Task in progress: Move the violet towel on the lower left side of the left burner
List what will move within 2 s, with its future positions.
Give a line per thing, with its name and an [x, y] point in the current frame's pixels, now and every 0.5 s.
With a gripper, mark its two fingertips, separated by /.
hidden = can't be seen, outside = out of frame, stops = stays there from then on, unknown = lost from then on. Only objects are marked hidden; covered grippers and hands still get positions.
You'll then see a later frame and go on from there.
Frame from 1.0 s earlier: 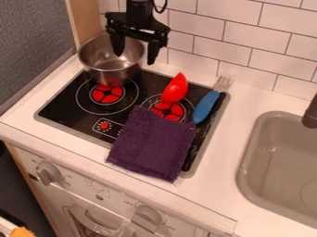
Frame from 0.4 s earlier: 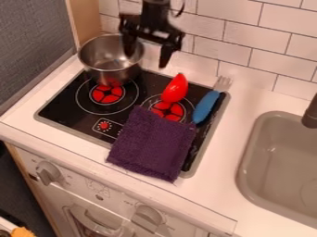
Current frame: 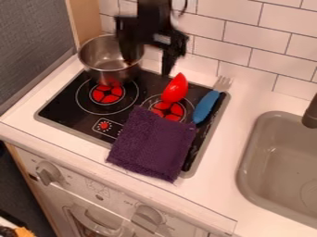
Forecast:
violet towel: [152, 143] [152, 143] [152, 141] [153, 136] [112, 117]
black robot gripper: [129, 63]/[165, 77] [124, 120]/[159, 132] [135, 128]/[172, 141] [143, 125]/[174, 139] [104, 110]/[132, 122]

